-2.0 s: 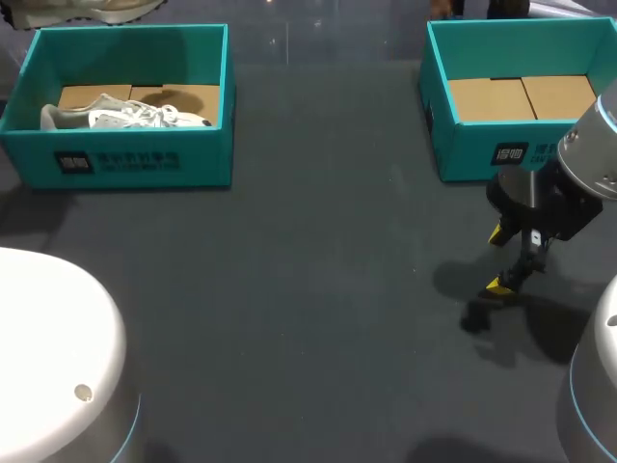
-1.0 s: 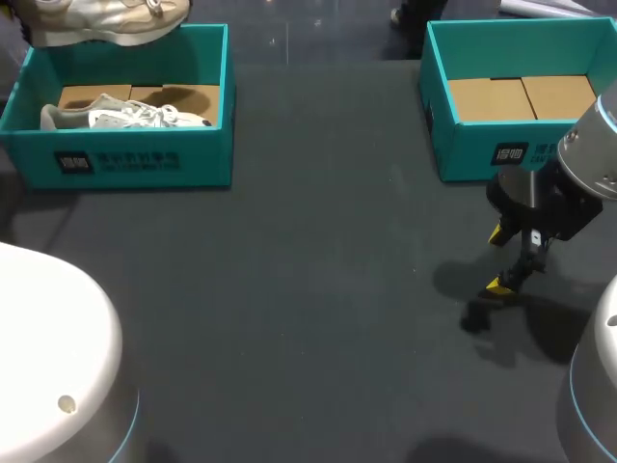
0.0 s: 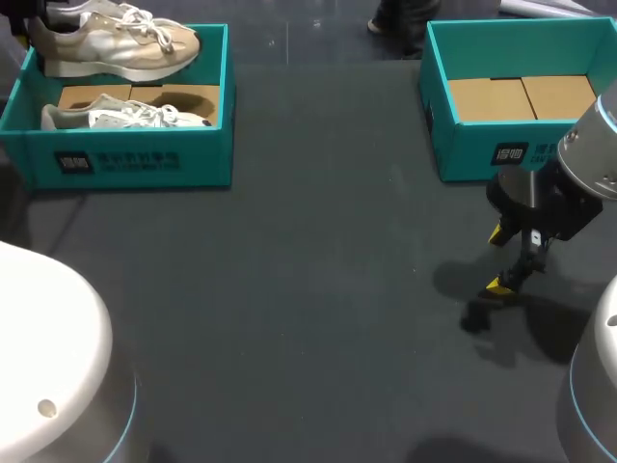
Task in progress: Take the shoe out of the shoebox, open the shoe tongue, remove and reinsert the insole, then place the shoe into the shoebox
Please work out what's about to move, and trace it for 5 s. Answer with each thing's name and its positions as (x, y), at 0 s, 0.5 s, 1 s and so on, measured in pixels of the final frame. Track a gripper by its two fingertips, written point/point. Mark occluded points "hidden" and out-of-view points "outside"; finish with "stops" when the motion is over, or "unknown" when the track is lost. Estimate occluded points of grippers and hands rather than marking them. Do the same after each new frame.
beige sneaker: (115, 43) (124, 56) (133, 69) (140, 73) (144, 82) stops
robot's left gripper: (37, 46)/(27, 46) (51, 62)/(41, 61) (63, 72)/(54, 71) (71, 76)/(62, 76) (77, 86)/(68, 85) (79, 89)/(70, 88) (79, 93)/(70, 92) (81, 92)/(66, 92) (94, 82)/(58, 83) (100, 63)/(58, 64) (89, 49)/(46, 50)

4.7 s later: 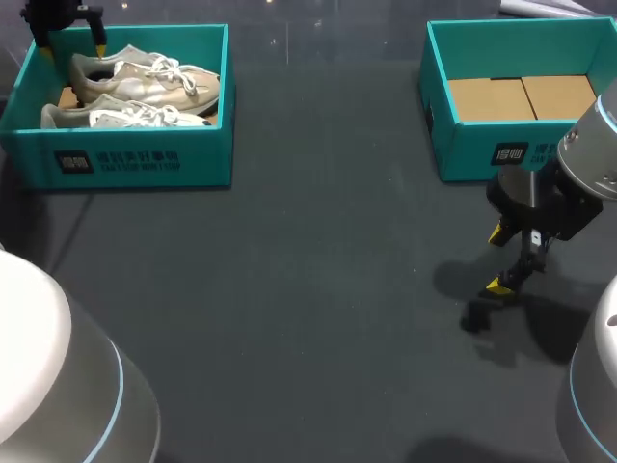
white and navy sneaker: (126, 126) (126, 126) (126, 126) (126, 126) (126, 126) (126, 126) (126, 126) (126, 126) (126, 126) (127, 120) (126, 111)
robot's left gripper: (96, 56)/(54, 57) (83, 49)/(38, 49) (71, 52)/(22, 53) (67, 52)/(16, 53) (66, 88)/(16, 88) (67, 109)/(18, 110) (68, 124)/(25, 125) (69, 133)/(37, 134) (65, 137)/(40, 138) (61, 136)/(42, 137) (54, 135)/(49, 135)

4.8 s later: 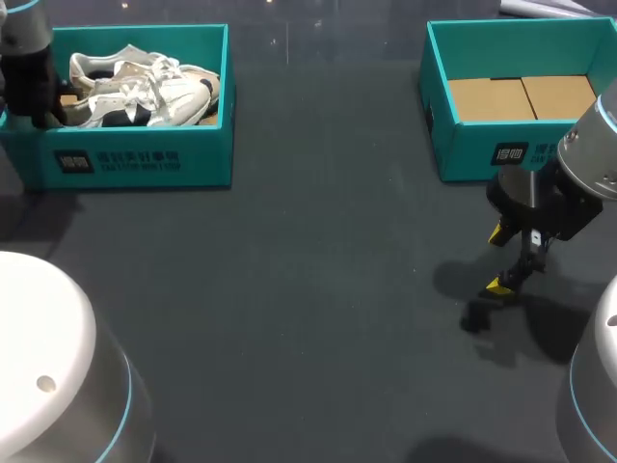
white and navy sneaker: (128, 113) (122, 107) (116, 102) (108, 92) (98, 65) (88, 35) (83, 19) (93, 29) (120, 69) (156, 118) (219, 185)
robot's left gripper: (56, 136)/(51, 136) (50, 132)/(44, 131) (45, 126)/(40, 126) (39, 110)/(33, 110) (24, 81)/(18, 80) (1, 50)/outside outside outside (18, 82)/(11, 81) (57, 119)/(50, 117) (115, 176)/(108, 174)

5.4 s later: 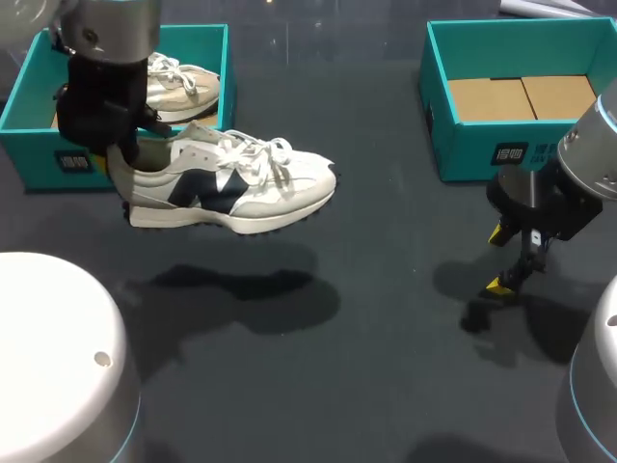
white and navy sneaker: (222, 179) (270, 232) (316, 279) (335, 289) (347, 290) (354, 292) (356, 295) stops
robot's left gripper: (116, 173)/(110, 171) (170, 235)/(164, 233) (220, 276)/(213, 274) (229, 283)/(223, 281) (246, 280)/(240, 278) (265, 282)/(260, 280) (269, 282)/(264, 280) (281, 293)/(254, 283) (303, 276)/(246, 267) (252, 269)/(191, 276) (234, 254)/(178, 278)

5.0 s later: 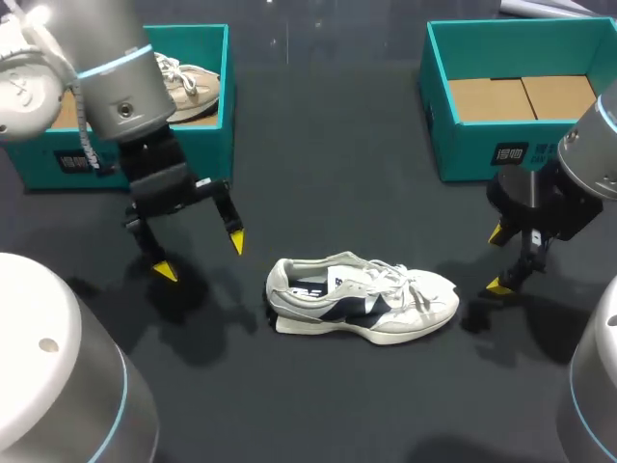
robot's left gripper: (234, 254)/(178, 278) (212, 244)/(168, 287) (207, 240)/(179, 293) (195, 253)/(190, 306) (181, 257)/(186, 311) (183, 269)/(193, 321) (192, 266)/(192, 313) (200, 267)/(199, 314) (220, 269)/(217, 315) (235, 274)/(232, 315) (250, 273)/(247, 314)

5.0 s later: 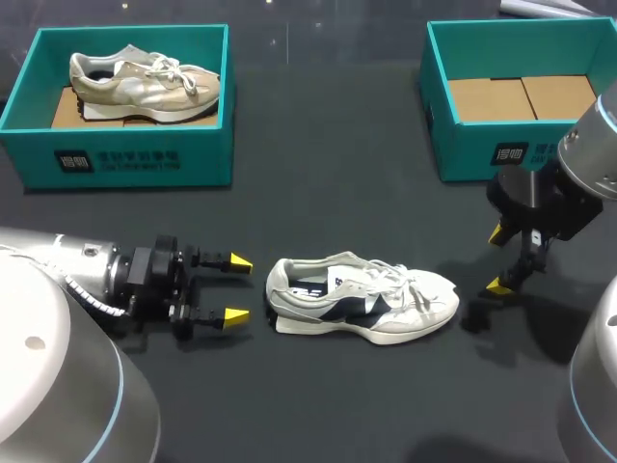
robot's left gripper: (250, 273)/(247, 314) (267, 273)/(264, 314) (281, 276)/(277, 318) (287, 278)/(282, 320) (296, 279)/(291, 321) (305, 281)/(301, 323) (311, 282)/(308, 322) stops
robot's right gripper: (492, 292)/(493, 249) (492, 292)/(493, 249) (492, 292)/(493, 249) (492, 292)/(493, 249) (492, 292)/(493, 249) (492, 292)/(493, 249) (492, 292)/(493, 249) (492, 292)/(493, 249) (492, 292)/(493, 249) (492, 291)/(493, 249) (449, 277)/(475, 245)

